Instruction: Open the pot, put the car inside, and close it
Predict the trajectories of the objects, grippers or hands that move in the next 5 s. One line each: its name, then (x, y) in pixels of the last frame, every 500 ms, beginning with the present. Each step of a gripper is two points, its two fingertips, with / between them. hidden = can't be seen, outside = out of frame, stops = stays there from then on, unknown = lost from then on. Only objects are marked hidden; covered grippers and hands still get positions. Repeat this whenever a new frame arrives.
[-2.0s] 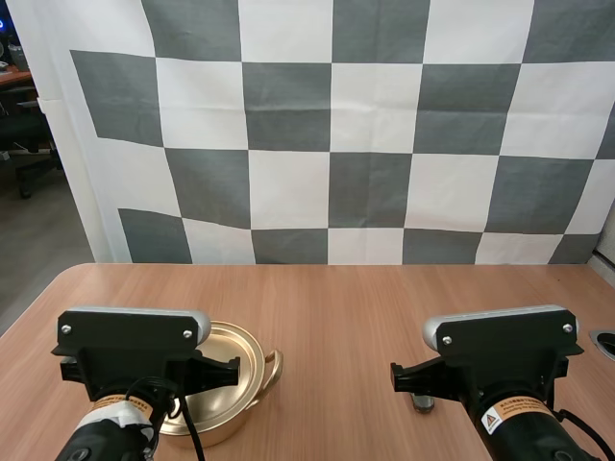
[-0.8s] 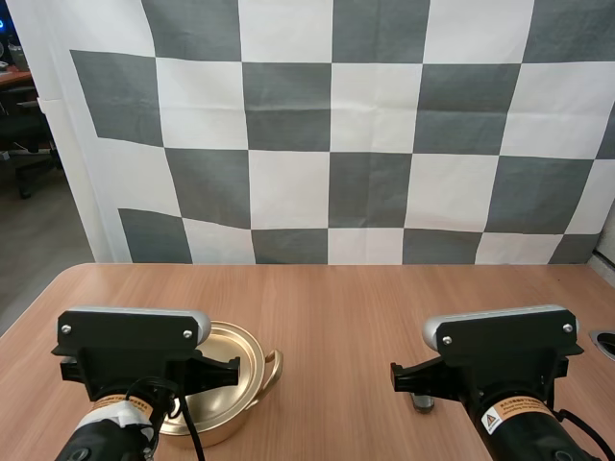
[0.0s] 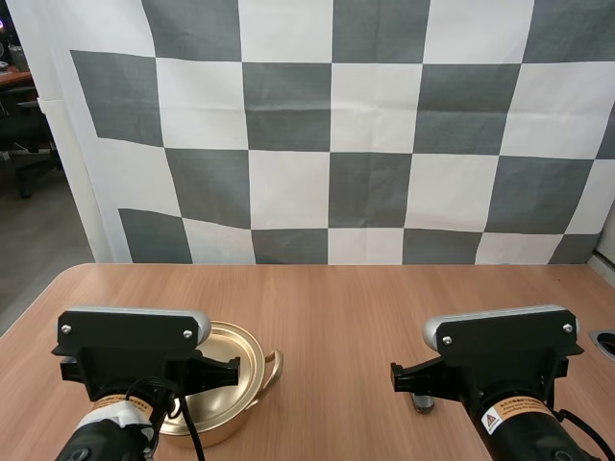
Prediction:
robot's left gripper: (180, 327)/(180, 327) (180, 327)/(180, 327) (183, 327)/(183, 327) (164, 269)/(164, 269) (135, 201)/(135, 201) (129, 193)/(129, 193) (145, 218)/(145, 218) (137, 146)/(137, 146) (134, 117)/(134, 117) (182, 313)/(182, 313) (177, 347)/(177, 347)
robot's right gripper: (451, 327)/(451, 327) (447, 326)/(447, 326) (446, 326)/(446, 326) (460, 309)/(460, 309) (460, 304)/(460, 304) (460, 304)/(460, 304) (462, 260)/(462, 259) (489, 211)/(489, 211) (462, 270)/(463, 270) stops

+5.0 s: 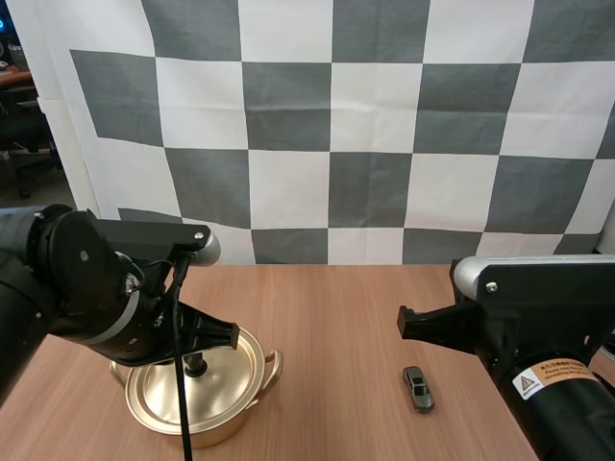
robot's left gripper: (177, 347)/(177, 347) (175, 347)/(175, 347) (147, 337)/(203, 358) (161, 339)/(220, 353) (164, 367)/(221, 375) (173, 355)/(226, 362) (176, 355)/(227, 362) (176, 355)/(227, 363) (176, 361)/(228, 368) (178, 379)/(228, 386) (174, 380)/(223, 386)

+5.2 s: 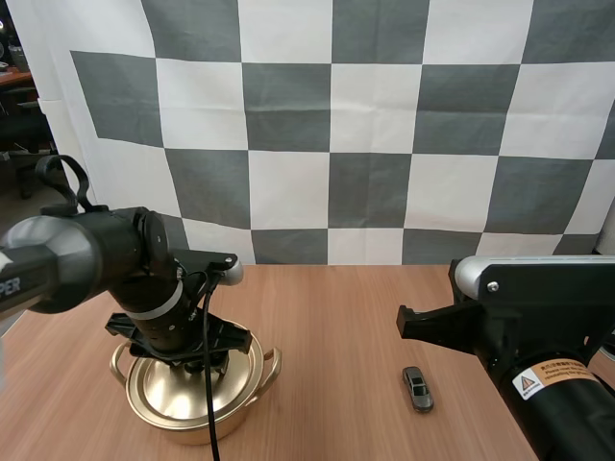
gold pot lid with black knob: (195, 374) (197, 366) (193, 333) (185, 271) (169, 203) (153, 135) (149, 107) (152, 107) stops
robot's left gripper: (176, 377)/(223, 384) (185, 345)/(205, 347) (185, 332)/(205, 334) (171, 234)/(194, 235) (135, 106)/(164, 108) (127, 97)/(157, 98) (126, 96)/(156, 98) (133, 96)/(163, 97) stops
robot's right gripper: (461, 270)/(461, 270) (461, 270)/(461, 270) (461, 270)/(461, 270) (464, 262)/(464, 262) (477, 257)/(477, 257) (467, 246)/(467, 246) (461, 332)/(462, 332) (451, 358)/(451, 358) (432, 358)/(432, 358) (396, 377)/(437, 347) (410, 365)/(452, 337)

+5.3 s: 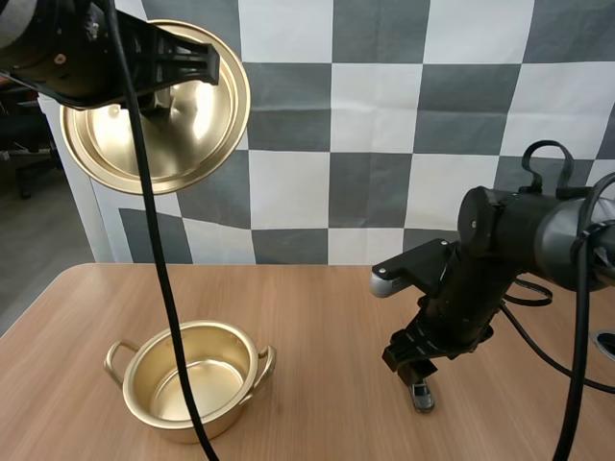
gold pot lid with black knob: (156, 107) (154, 107) (154, 108) (154, 108) (154, 108) (151, 104) (151, 103) (137, 96) (121, 89) (104, 81) (86, 75)
gray toy car: (418, 389) (418, 389) (418, 389) (418, 389) (418, 389) (418, 389) (420, 391) (396, 346) (366, 290) (335, 234) (271, 288)
robot's left gripper: (135, 95)/(165, 97) (135, 95)/(165, 97) (135, 95)/(165, 98) (135, 95)/(165, 98) (135, 95)/(165, 98) (132, 92)/(163, 95) (131, 91)/(162, 94) (131, 91)/(162, 94) (126, 86)/(157, 89) (91, 68)/(127, 73) (47, 48)/(90, 56)
robot's right gripper: (406, 374)/(447, 350) (402, 374)/(444, 352) (401, 386)/(441, 366) (399, 391)/(439, 372) (398, 399)/(437, 381) (397, 403)/(435, 384) (410, 400)/(427, 392) (387, 356)/(404, 348) (358, 308)/(376, 301) (330, 236)/(349, 228) (257, 292)/(272, 277)

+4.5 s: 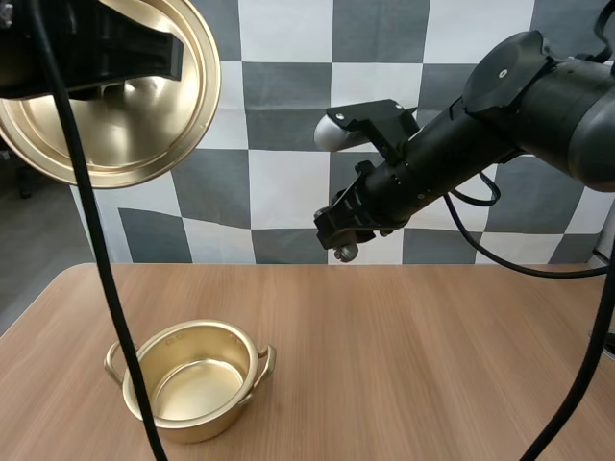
gold pot lid with black knob: (104, 81) (86, 75) (73, 75) stops
gold two-handled pot: (190, 380) (190, 380) (190, 380) (190, 380) (190, 380) (190, 380) (190, 380) (192, 380) (193, 380) (196, 379) (204, 379)
gray toy car: (335, 234) (271, 288) (244, 329) (221, 326) (196, 313) (191, 329) (195, 345) (196, 355) (197, 365) (198, 375) (197, 387)
robot's left gripper: (91, 68)/(127, 73) (47, 48)/(90, 56) (27, 45)/(73, 53) (22, 44)/(69, 52) stops
robot's right gripper: (330, 236)/(349, 228) (257, 292)/(272, 277) (232, 337)/(244, 319) (229, 373)/(238, 357) (188, 323)/(199, 311) (183, 339)/(195, 329) (187, 354)/(199, 344) (188, 370)/(200, 361) (191, 380)/(203, 372) (188, 380)/(200, 372) (181, 383)/(204, 369)

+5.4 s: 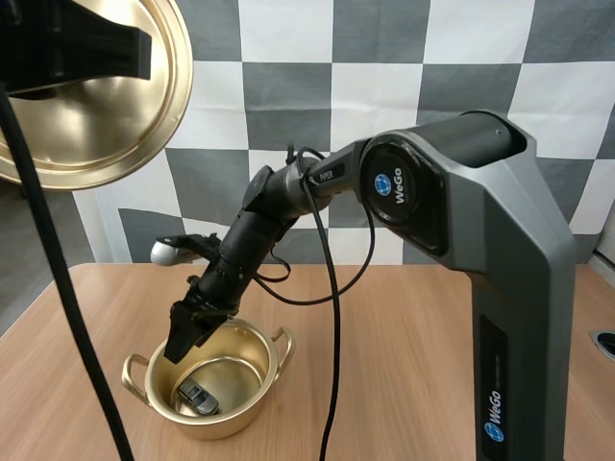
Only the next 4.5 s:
gold pot lid with black knob: (71, 76) (93, 122) (114, 168) (135, 214) (160, 268) (183, 301) (197, 311) (203, 326) (205, 338) (206, 351)
robot's left gripper: (22, 43)/(68, 52) (19, 42)/(66, 51) (19, 51)/(66, 61) (118, 204)/(149, 209) (151, 235)/(178, 238) (161, 288)/(186, 291) (190, 301)/(211, 302) (192, 314)/(213, 315) (195, 334)/(215, 335) (197, 337)/(217, 338)
robot's right gripper: (171, 355)/(195, 340) (200, 239)/(225, 224) (290, 152)/(315, 151) (412, 22)/(450, 18) (425, 42)/(470, 37) (418, 92)/(459, 90) (415, 81)/(458, 77) stops

